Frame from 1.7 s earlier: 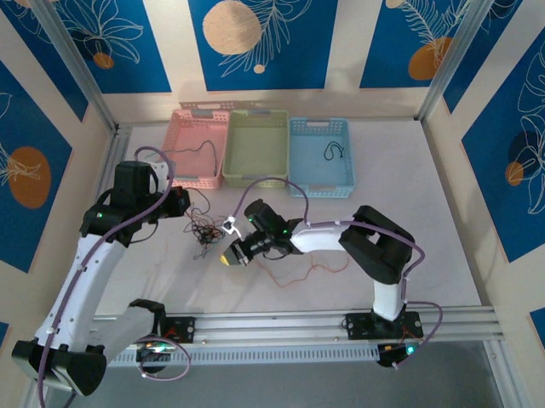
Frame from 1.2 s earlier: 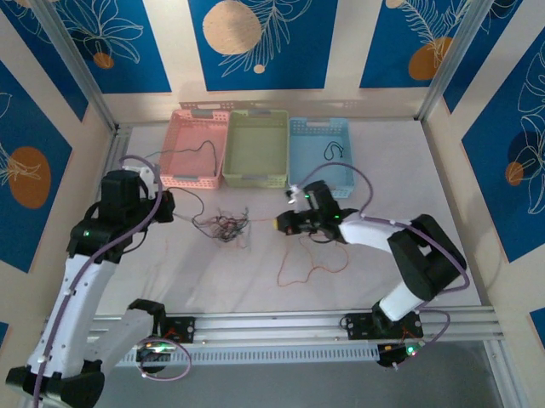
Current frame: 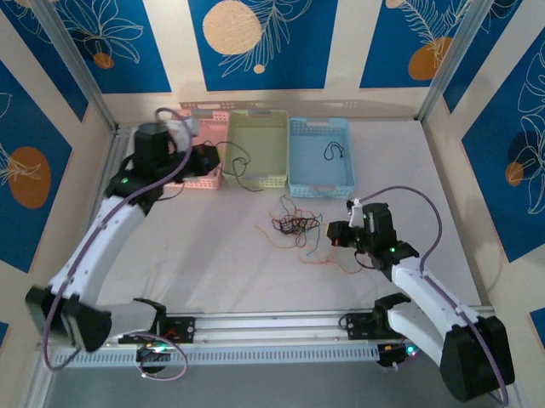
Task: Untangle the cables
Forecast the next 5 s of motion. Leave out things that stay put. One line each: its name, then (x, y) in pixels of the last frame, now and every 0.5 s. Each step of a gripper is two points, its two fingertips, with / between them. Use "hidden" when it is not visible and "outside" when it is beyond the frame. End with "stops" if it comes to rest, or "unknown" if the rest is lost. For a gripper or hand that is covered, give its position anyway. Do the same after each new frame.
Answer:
black cable: (239, 166) (308, 144) (319, 152) (320, 156) stops
teal cable: (310, 234) (312, 234) (313, 234) (313, 234) (313, 234) (313, 234) (313, 234) (302, 228) (227, 207) (198, 211) (206, 224)
long dark brown cable: (294, 222) (296, 223) (296, 223) (296, 223) (296, 223) (296, 223) (296, 223) (290, 220) (216, 203) (190, 210) (201, 224)
black cable: (294, 225) (296, 225) (296, 225) (296, 225) (296, 225) (296, 225) (296, 225) (290, 222) (217, 205) (192, 212) (203, 227)
orange cable: (282, 229) (283, 229) (284, 229) (284, 229) (284, 229) (284, 229) (284, 229) (279, 231) (212, 209) (192, 214) (206, 230)
robot's left gripper: (221, 153)/(222, 153) (304, 125)/(304, 125) (305, 142)/(318, 141) (271, 151)/(285, 153) (260, 232)/(274, 233) (288, 215)/(301, 217) (296, 221)/(306, 224) (294, 221)/(295, 221) (207, 199)/(207, 199) (178, 206)/(178, 206) (186, 221)/(187, 221)
robot's right gripper: (328, 227)/(328, 227) (330, 229)/(331, 229) (330, 230)/(330, 230) (329, 230)/(329, 230) (325, 234)/(325, 234) (324, 234)/(324, 234) (324, 234)/(324, 234) (324, 234)/(324, 234) (327, 233)/(327, 233) (328, 232)/(328, 232) (320, 197)/(321, 197)

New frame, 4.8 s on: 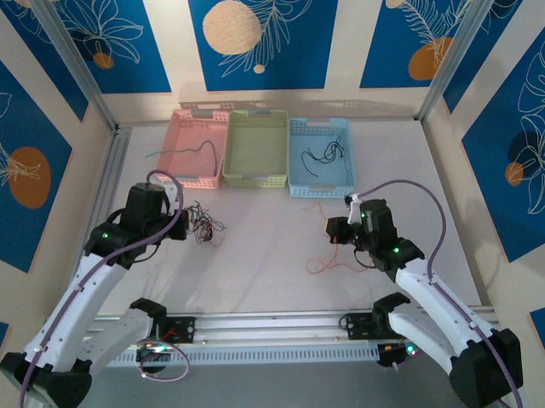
orange cable: (330, 249) (334, 250) (337, 251) (337, 253) (337, 256) (341, 258) (342, 258) (325, 240) (300, 204) (266, 131) (255, 138)
robot's right gripper: (327, 223)/(328, 223) (308, 155)/(308, 155) (336, 231)/(337, 231) (330, 229)/(338, 232) (321, 243)/(334, 246) (316, 248)/(329, 249) (319, 243)/(332, 243) (325, 243)/(325, 243) (301, 184)/(301, 184) (257, 104)/(257, 104) (243, 118)/(243, 118)

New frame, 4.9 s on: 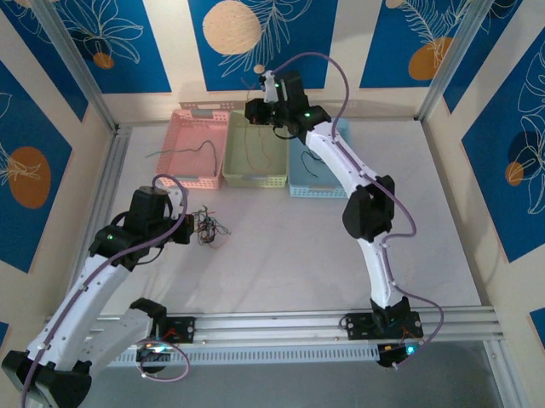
orange cable: (255, 136) (255, 144) (254, 151) (254, 159) stops
teal cable: (212, 228) (212, 228) (213, 228) (213, 228) (227, 229) (238, 231) (240, 230) (250, 222) (267, 212) (290, 205) (264, 192)
long dark brown cable: (205, 226) (206, 226) (206, 227) (206, 227) (217, 227) (230, 229) (231, 228) (235, 224) (225, 227) (185, 232) (195, 236)
black cable: (207, 229) (207, 229) (207, 229) (207, 229) (219, 231) (235, 232) (235, 231) (240, 227) (232, 229) (190, 234) (200, 240)
orange cable: (209, 231) (209, 231) (209, 231) (209, 231) (221, 233) (237, 234) (236, 232) (237, 227) (227, 230) (197, 243) (209, 240)
robot's left gripper: (191, 222)/(191, 222) (191, 222)/(192, 222) (191, 222)/(192, 222) (191, 222)/(192, 222) (207, 224)/(208, 224) (213, 225)/(214, 225) (213, 225)/(214, 225) (193, 223)/(193, 223) (180, 221)/(181, 221) (162, 224)/(162, 223) (167, 225)/(168, 225)
robot's right gripper: (244, 111)/(244, 111) (244, 140)/(244, 140) (251, 139)/(259, 141) (260, 142)/(267, 143) (262, 222)/(271, 217) (253, 244)/(261, 236) (242, 243)/(247, 237) (263, 226)/(263, 226) (305, 209)/(305, 209) (333, 212)/(333, 212) (304, 193)/(304, 193)

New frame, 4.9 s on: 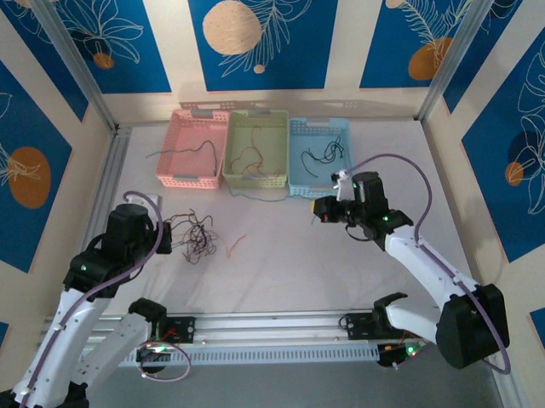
teal cable: (272, 200) (231, 163) (206, 158) (210, 165) (230, 173) (238, 181) (232, 189) (237, 204) (230, 207) (206, 143) (205, 148)
long dark brown cable: (195, 237) (196, 233) (200, 232) (218, 244) (225, 251) stops
black cable: (200, 241) (201, 236) (205, 235) (226, 249) (236, 257) stops
orange cable: (209, 241) (206, 235) (207, 232) (217, 242) (221, 249) stops
robot's left gripper: (165, 225)/(166, 225) (168, 225)/(169, 225) (168, 226)/(169, 226) (177, 226)/(189, 227) (186, 187)/(210, 195) (223, 187)/(240, 204) (228, 192)/(229, 193) (227, 190)/(228, 190) (229, 178)/(229, 178) (196, 130)/(197, 130) (187, 130)/(188, 129)
robot's right gripper: (313, 205)/(313, 205) (265, 157)/(265, 157) (234, 143)/(235, 143) (244, 156)/(244, 156) (273, 163)/(274, 163) (270, 173)/(270, 173) (269, 175)/(269, 175) (256, 215)/(257, 215) (235, 217)/(237, 215) (272, 205)/(282, 199) (287, 218)/(298, 213)

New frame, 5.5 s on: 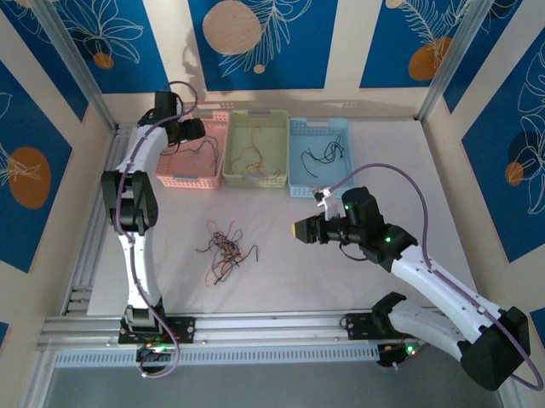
long dark brown cable: (225, 251) (225, 251) (225, 251) (225, 251) (225, 251) (225, 251) (225, 251) (226, 248) (231, 235) (243, 205) (249, 201)
black cable: (235, 258) (235, 258) (235, 258) (235, 258) (235, 258) (235, 258) (235, 258) (235, 257) (233, 249) (226, 221) (230, 225)
orange cable: (221, 250) (221, 250) (221, 250) (221, 250) (221, 250) (221, 250) (221, 250) (221, 250) (218, 244) (214, 216) (209, 213)
robot's left gripper: (181, 137)/(200, 131) (168, 154)/(188, 148) (185, 226)/(200, 218) (195, 251)/(209, 242) (201, 254)/(210, 249) (202, 254)/(209, 249) (202, 254)/(209, 249) (204, 252)/(207, 250) (195, 235)/(196, 235) (160, 212)/(161, 211) (146, 217)/(147, 217)
robot's right gripper: (292, 226)/(302, 222) (274, 240)/(284, 236) (232, 247)/(242, 242) (234, 226)/(244, 223) (235, 232)/(244, 225) (238, 232)/(242, 220) (237, 240)/(237, 227) (239, 231)/(239, 231) (272, 196)/(272, 196) (356, 168)/(356, 168) (372, 178)/(372, 178)

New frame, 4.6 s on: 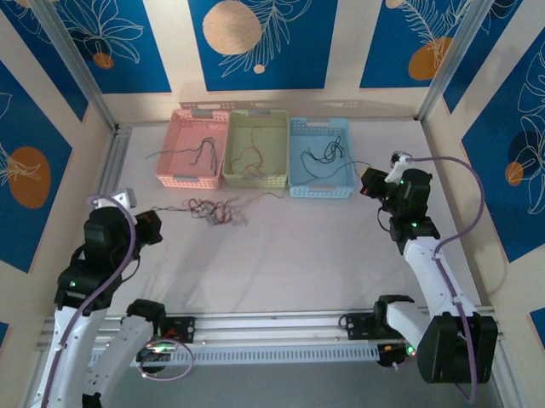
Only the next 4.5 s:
long dark brown cable: (245, 199) (250, 202) (255, 204) (257, 208) (250, 212) stops
black cable: (225, 215) (231, 228) (237, 241) (241, 251) (237, 252) (237, 252) hidden hidden (246, 255) (246, 256)
orange cable: (213, 211) (208, 213) (204, 216) (199, 222) (196, 239) (202, 238) stops
robot's left gripper: (155, 213)/(156, 213) (150, 218)/(150, 218) (147, 219)/(148, 219) (130, 215)/(131, 215) (178, 219)/(185, 218) (185, 221)/(203, 218) (245, 261)/(262, 266) (246, 255)/(265, 258) (256, 256)/(256, 256) (251, 263)/(267, 263)
robot's right gripper: (366, 169)/(366, 169) (374, 178)/(374, 178) (410, 183)/(410, 183) (431, 192)/(431, 192) (360, 181)/(360, 181) (363, 188)/(364, 188) (362, 192)/(362, 192) stops

